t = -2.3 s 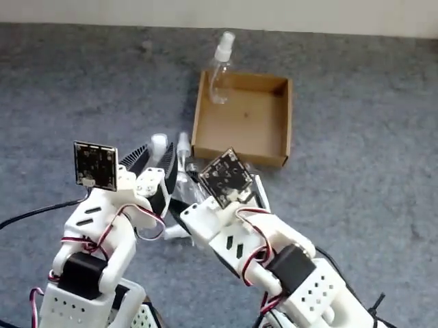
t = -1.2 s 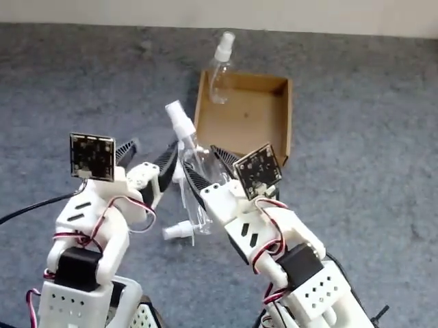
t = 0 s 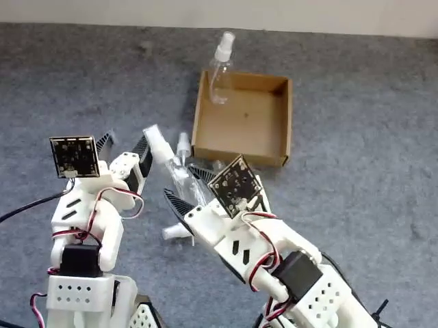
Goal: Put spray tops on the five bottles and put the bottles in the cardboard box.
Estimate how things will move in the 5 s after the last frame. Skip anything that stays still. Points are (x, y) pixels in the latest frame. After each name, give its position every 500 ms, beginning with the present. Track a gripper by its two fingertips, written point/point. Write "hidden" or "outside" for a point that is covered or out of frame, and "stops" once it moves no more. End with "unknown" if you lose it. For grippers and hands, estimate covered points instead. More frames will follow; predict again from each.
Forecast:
white spray top with tube: (165, 154) (174, 146) (175, 147) (172, 150) (169, 150) (170, 152) (231, 139) (323, 151) hidden hidden hidden
clear plastic bottle: (192, 193) (193, 187) (192, 187) (193, 188) (193, 189) (193, 189) (247, 178) hidden hidden hidden hidden
left gripper: (111, 133)/(146, 133) (119, 137)/(159, 136) (113, 141)/(156, 139) (110, 129)/(152, 122) (136, 132)/(168, 128) (151, 135)/(171, 132) (132, 139)/(146, 136) (117, 140)/(130, 137) stops
right gripper: (164, 189)/(188, 165) (172, 180)/(199, 160) (174, 181)/(200, 161) (175, 182)/(200, 162) (175, 183)/(200, 162) (176, 183)/(200, 163) (233, 168)/(258, 158) (316, 172)/(342, 172) (348, 185)/(374, 188) (351, 191)/(376, 195) (353, 197)/(377, 203)

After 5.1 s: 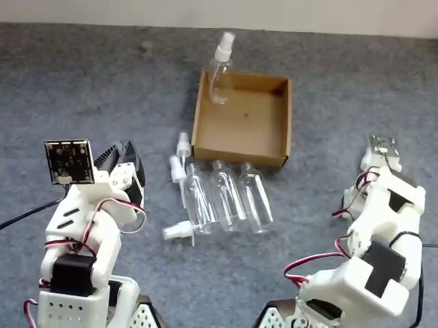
left gripper: (118, 143)/(130, 141) (119, 143)/(131, 141) (192, 172)/(203, 175) (288, 164)/(298, 174) (303, 164)/(313, 177) (318, 164)/(328, 180) (326, 163)/(335, 181) (322, 159)/(331, 178) (327, 152)/(336, 170) (330, 153)/(338, 169) (324, 157)/(334, 173)
right gripper: (354, 198)/(378, 204) (347, 194)/(373, 198) (364, 198)/(390, 204) (422, 215)/(437, 231) stops

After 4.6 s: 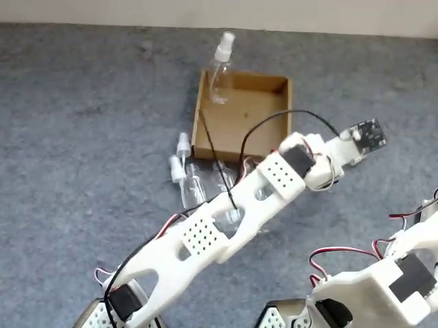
white spray top with tube: (346, 163) hidden hidden hidden (341, 162) (340, 161) (339, 161) (338, 158) (335, 149) (320, 140) (254, 142)
clear plastic bottle: hidden hidden hidden hidden (361, 217) (355, 216) (349, 215) (346, 215) hidden hidden (334, 215)
left gripper: (330, 153)/(339, 169) (323, 159)/(333, 174) (320, 159)/(330, 174) (235, 129)/(248, 140) (153, 118)/(167, 124) (112, 164)/(126, 167) (117, 177)/(131, 181) (117, 178)/(131, 181) (117, 178)/(131, 181) (105, 176)/(119, 178) (50, 170)/(65, 170)
right gripper: (421, 215)/(437, 232) (421, 215)/(437, 232) (420, 214)/(437, 230) (376, 204)/(400, 211) (341, 196)/(369, 196) (336, 194)/(367, 195) (337, 181)/(367, 183) (343, 158)/(369, 163) (341, 146)/(362, 150) (324, 134)/(343, 137) (249, 130)/(269, 127)

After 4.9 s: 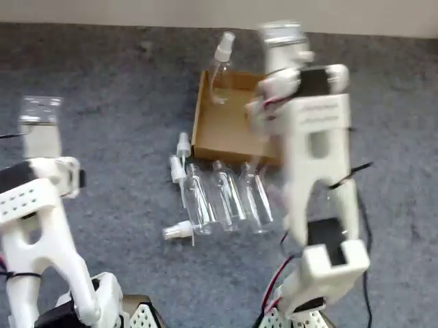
white spray top with tube: (268, 135) (197, 171) (157, 208) (157, 208) (157, 208) (151, 210) (144, 211) (139, 213) (135, 213) stops
clear plastic bottle: (334, 215) (334, 215) (334, 215) (334, 215) (334, 215) (338, 215) (341, 215) (352, 216) (370, 220) (353, 233) (350, 251)
left gripper: (55, 167)/(70, 167) (32, 180)/(47, 179) (23, 187)/(38, 185) (50, 179)/(66, 180) (118, 167)/(140, 169) (125, 173)/(145, 176) (131, 179)/(150, 182) (134, 184)/(152, 187) (130, 184)/(148, 187) stops
right gripper: (264, 123)/(284, 121) (189, 157)/(208, 150) (144, 190)/(168, 179) (182, 152)/(206, 141) (328, 179)/(356, 179) (329, 186)/(357, 184) (330, 192)/(359, 190) (349, 200)/(375, 201) (390, 214)/(412, 222) (357, 234)/(381, 232) (324, 222)/(351, 216)

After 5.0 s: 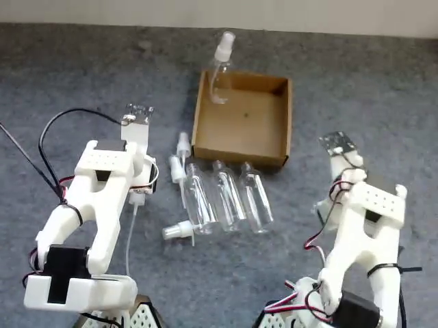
white spray top with tube: (135, 214) (135, 214) (135, 214) (135, 215) (135, 215) (135, 217) (135, 217) (135, 217) (135, 217) (135, 217) (133, 188)
clear plastic bottle: (350, 251) (352, 254) (348, 240) (348, 234) (353, 223) (357, 212) hidden hidden hidden hidden (357, 150)
left gripper: (130, 185)/(148, 188) (130, 185)/(148, 188) (130, 186)/(148, 189) (130, 187)/(148, 189) (130, 187)/(148, 190) (130, 188)/(148, 191) (130, 188)/(148, 191) (130, 188)/(148, 191) (130, 188)/(148, 191) (130, 188)/(148, 191) (125, 156)/(144, 159)
right gripper: (324, 222)/(351, 216) (343, 217)/(367, 203) (359, 225)/(374, 208) (351, 235)/(367, 215) (342, 229)/(367, 216) (339, 201)/(369, 200) (335, 187)/(365, 187) (332, 188)/(362, 185) (333, 180)/(362, 180) (330, 182)/(359, 180) (339, 128)/(370, 130)

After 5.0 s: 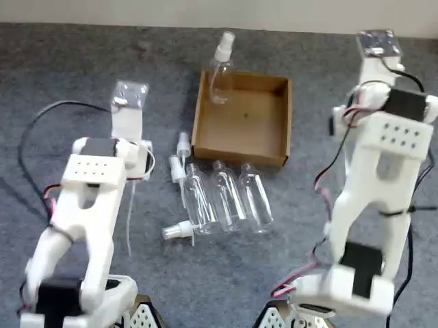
white spray top with tube: (133, 188) (103, 116) (81, 132) (84, 141) (113, 146) (113, 146) (105, 147) (107, 149) (142, 154) (166, 159) (170, 160)
clear plastic bottle: (357, 150) (241, 154) (204, 189) (190, 207) (190, 208) (190, 208) (190, 208) (190, 208) (191, 207) (196, 203) (200, 198)
left gripper: (125, 156)/(144, 159) (83, 90)/(113, 87) (48, 118)/(77, 102) (48, 131)/(77, 111) (83, 134)/(113, 120) (84, 132)/(116, 121) (73, 134)/(105, 120) (74, 137)/(106, 122) (119, 140)/(150, 134) (149, 145)/(175, 140) (153, 147)/(180, 142)
right gripper: (339, 128)/(370, 130) (218, 159)/(242, 140) (178, 190)/(202, 168) (163, 206)/(187, 182) (163, 208)/(188, 183) (163, 208)/(188, 183) (163, 208)/(188, 183) (163, 208)/(188, 183) (163, 207)/(188, 181) (165, 203)/(193, 172) (171, 197)/(197, 167)

